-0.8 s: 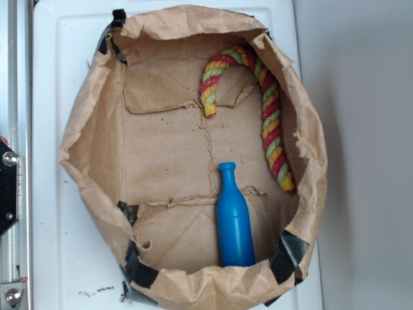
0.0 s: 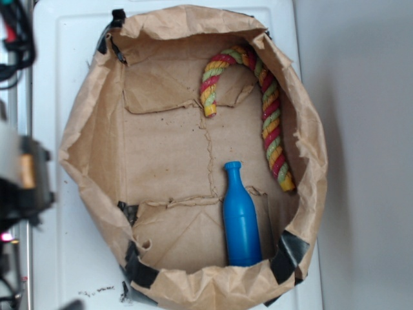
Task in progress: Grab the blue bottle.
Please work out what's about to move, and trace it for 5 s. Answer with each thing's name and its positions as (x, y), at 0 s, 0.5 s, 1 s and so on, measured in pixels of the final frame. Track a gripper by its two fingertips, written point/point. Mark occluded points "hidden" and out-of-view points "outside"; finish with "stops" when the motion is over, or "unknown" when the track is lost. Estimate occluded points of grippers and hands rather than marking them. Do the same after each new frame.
blue plastic bottle: (241, 221) (241, 221) (241, 221) (241, 221) (241, 221) (241, 222) (241, 222) (246, 222) (249, 222) stops
black robot gripper: outside (115, 236)/(136, 146) (203, 223)/(236, 152) (176, 195)/(208, 137) (168, 220)/(200, 161) (169, 230)/(202, 172) (192, 232)/(229, 178) (208, 238)/(248, 188) (211, 241)/(253, 190) (205, 235)/(250, 181) (209, 235)/(254, 183)

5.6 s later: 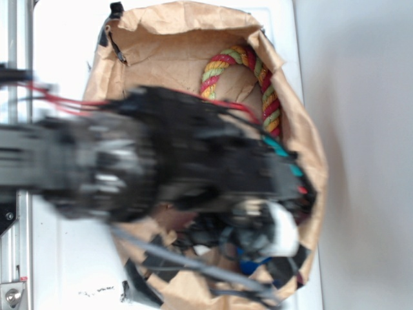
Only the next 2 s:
blue plastic bottle: (250, 222) (249, 217) (250, 216) (230, 208) (208, 183)
black robot gripper: (218, 238)/(261, 191) (233, 236)/(272, 199) (237, 228)/(266, 207) (214, 223)/(246, 197) (192, 200)/(224, 168)

